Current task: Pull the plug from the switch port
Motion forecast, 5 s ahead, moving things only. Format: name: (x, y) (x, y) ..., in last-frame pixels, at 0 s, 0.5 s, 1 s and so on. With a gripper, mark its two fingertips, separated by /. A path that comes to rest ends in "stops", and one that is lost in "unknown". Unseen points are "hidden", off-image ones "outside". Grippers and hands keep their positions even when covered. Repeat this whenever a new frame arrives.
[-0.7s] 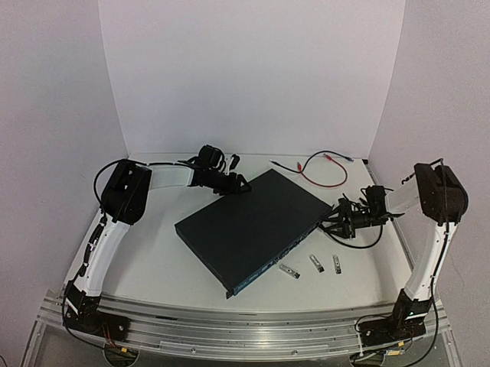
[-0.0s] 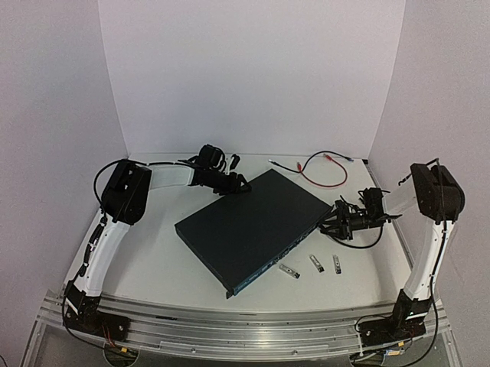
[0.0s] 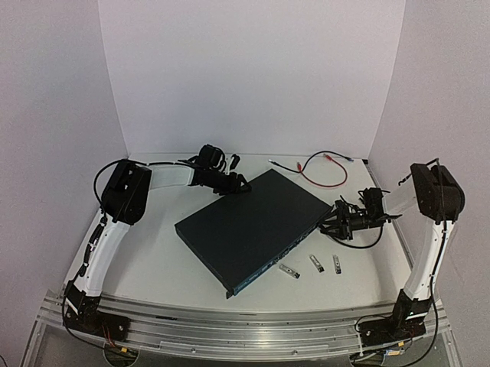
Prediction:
black network cable: (355, 242) (355, 242) (355, 242) (356, 240) (357, 235) (357, 235) (362, 234) (369, 210) (354, 174) (334, 178) (332, 185)
robot's right gripper: (319, 222)/(321, 230) (319, 223)/(320, 230) (317, 224)/(319, 230) (317, 224)/(318, 228) (317, 224)/(317, 225) (317, 225)/(318, 225) (322, 234)/(322, 235) (333, 194)/(333, 194) (327, 141)/(327, 141) (299, 152)/(305, 154) (308, 153)/(324, 160)

